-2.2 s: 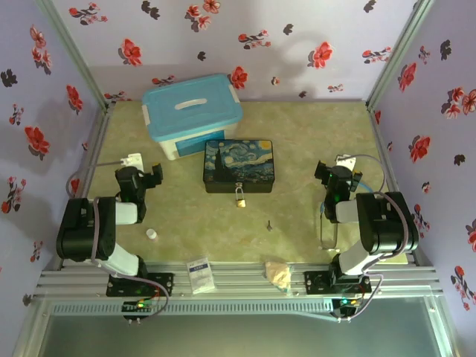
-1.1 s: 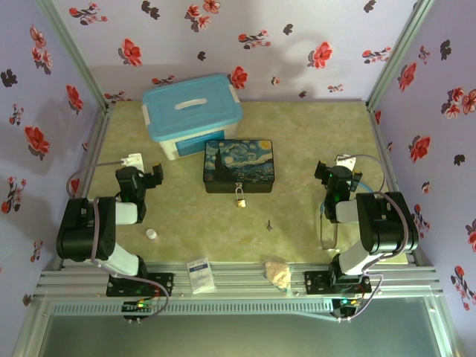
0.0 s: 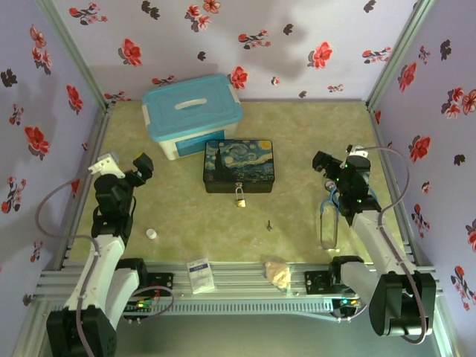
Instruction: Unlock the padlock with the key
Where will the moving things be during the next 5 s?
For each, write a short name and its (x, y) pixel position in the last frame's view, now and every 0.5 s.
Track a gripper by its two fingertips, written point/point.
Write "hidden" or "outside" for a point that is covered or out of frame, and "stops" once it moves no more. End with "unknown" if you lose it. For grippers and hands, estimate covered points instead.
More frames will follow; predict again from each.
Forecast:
small metal key: (269, 225) (269, 225) hidden hidden hidden hidden hidden hidden hidden hidden (249, 210)
robot's left gripper: (119, 165)/(142, 154) (177, 188)/(195, 183) (201, 203)/(221, 201) (208, 204)/(229, 203) (213, 206)/(233, 205) (230, 208)/(247, 205) (229, 213)/(240, 204) (244, 212)/(252, 203) (249, 215)/(253, 201) (248, 209)/(248, 196) (247, 206)/(248, 199)
robot's right gripper: (322, 154)/(345, 165) (275, 200)/(295, 202) (268, 223)/(280, 222) (268, 229)/(275, 228) (273, 227)/(273, 227) (272, 225)/(272, 225) (268, 217)/(268, 217) (256, 213)/(256, 213) (254, 211)/(254, 211) (243, 210)/(243, 210) (248, 213)/(248, 213)

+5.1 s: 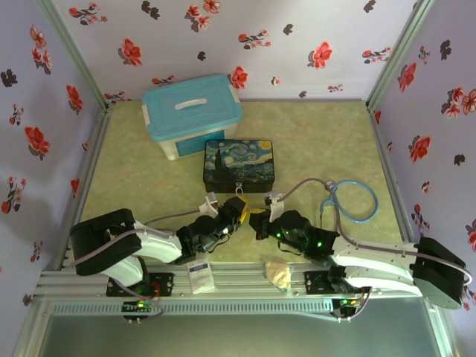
small metal key: (249, 210) (252, 207) (255, 203) (256, 200) (255, 198) (256, 196) (253, 196) (254, 195) (266, 196) (267, 199) (269, 203)
robot's left gripper: (247, 205)/(248, 200) (248, 203)/(248, 203) (249, 200)/(249, 200) (256, 192)/(256, 192) (255, 189)/(255, 189) (255, 188)/(255, 188) (255, 188)/(255, 188) (254, 189)/(254, 189) (230, 187)/(245, 185) (228, 202)/(244, 203) (232, 204)/(247, 205)
robot's right gripper: (249, 212)/(249, 212) (254, 213)/(254, 213) (256, 211)/(271, 207) (259, 201)/(264, 199) (258, 200)/(258, 198) (260, 198)/(260, 197) (257, 197)/(257, 196) (257, 196)/(257, 196) (269, 198)/(269, 198) (272, 205)/(273, 205) (272, 207)/(272, 207)

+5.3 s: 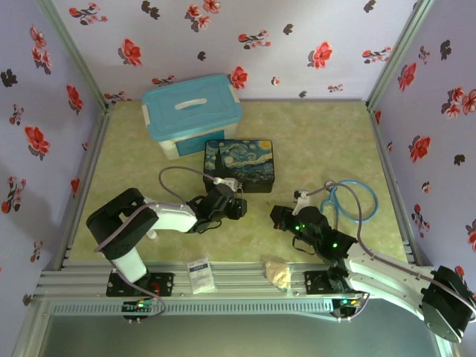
small metal key: (270, 205) (267, 208) (263, 212) (257, 211) (250, 208) (247, 205) (247, 204) (248, 203) (249, 202) (252, 196) (251, 197)
brass padlock: (240, 199) (239, 198) (238, 198) (238, 197) (238, 197) (239, 196) (240, 195) (240, 194) (241, 193) stops
robot's left gripper: (235, 203)/(245, 204) (237, 201)/(245, 202) (243, 201)/(245, 201) (241, 202)/(243, 201) (244, 199)/(245, 199) (242, 198)/(244, 197) (243, 196)/(244, 195) (243, 195)/(245, 194) (245, 195)/(246, 194) (248, 191)/(249, 190) (248, 192)/(249, 191)
robot's right gripper: (272, 207)/(272, 207) (272, 207)/(272, 207) (271, 211)/(271, 211) (258, 212)/(258, 212) (254, 212)/(254, 213) (250, 208)/(250, 208) (250, 206)/(250, 206) (251, 205)/(251, 205) (251, 203)/(251, 204) (254, 198)/(254, 198) (252, 199)/(252, 199)

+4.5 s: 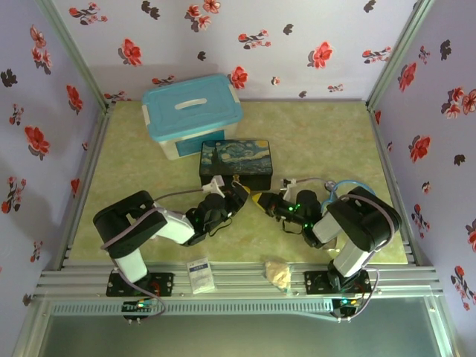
brass padlock: (243, 189) (242, 190) (243, 190) (244, 189) (245, 187) (247, 185) (248, 183) (251, 187) (253, 190) stops
robot's left gripper: (248, 191)/(249, 190) (248, 192)/(248, 191) (249, 193)/(250, 191) (249, 194)/(250, 192) (250, 190)/(251, 189) (253, 188)/(253, 187) (254, 186)/(255, 185) (257, 191)/(257, 190) (259, 194)/(259, 192) (257, 192)/(258, 191) (256, 198)/(257, 197)

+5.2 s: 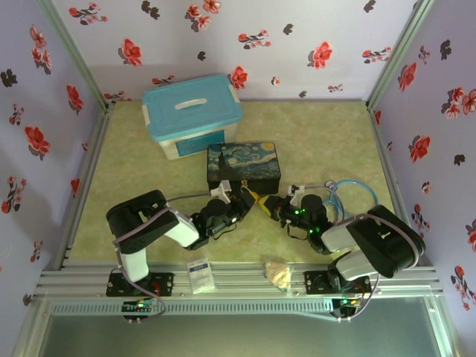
small metal key: (258, 200) (257, 203) (256, 206) (255, 209) hidden hidden hidden (253, 212) (249, 215) hidden hidden
brass padlock: (251, 193) (250, 196) (249, 199) (248, 202) (247, 203) (245, 203) (245, 203) (245, 204) (242, 205) hidden hidden
Starry Night tin box: (243, 169) (243, 170) (243, 172) (242, 173) (242, 174) (241, 173) (240, 173) (240, 173) (239, 175) (236, 177) (232, 178)
robot's left gripper: (256, 197)/(257, 196) (259, 197)/(260, 196) (256, 204)/(256, 202) (252, 207)/(254, 206) (253, 209)/(254, 207) (252, 208)/(253, 206) (250, 208)/(252, 206) (250, 210)/(253, 207) (250, 211)/(252, 210) (236, 213)/(238, 212) (231, 213)/(233, 212)
robot's right gripper: (261, 201)/(261, 201) (267, 192)/(271, 199) (277, 214)/(287, 212) (264, 217)/(272, 210) (256, 221)/(261, 215) (255, 212)/(256, 211) (254, 212)/(254, 212) (253, 215)/(253, 215) (251, 218)/(254, 216) (259, 205)/(266, 203) (266, 199)/(275, 199)

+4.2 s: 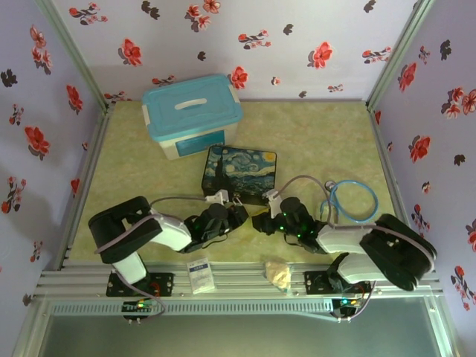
brass padlock: (241, 206) hidden hidden hidden hidden hidden hidden hidden hidden (207, 207) (207, 207)
Starry Night tin box: (239, 176) (234, 177) (230, 179) (232, 181) (228, 179) (226, 178) (224, 178) stops
robot's left gripper: (246, 212)/(248, 211) (233, 213)/(235, 212) (223, 214)/(226, 213) (224, 216)/(226, 215) (217, 214)/(221, 213) (213, 214)/(219, 214) (210, 213)/(213, 214) (201, 217)/(207, 218) (197, 214)/(212, 216) (200, 213)/(213, 217) (203, 213)/(215, 216)
robot's right gripper: (252, 217)/(257, 213) (264, 202)/(273, 201) (272, 189)/(282, 191) (258, 183)/(269, 185) (253, 181)/(263, 183) (253, 180)/(261, 182) stops

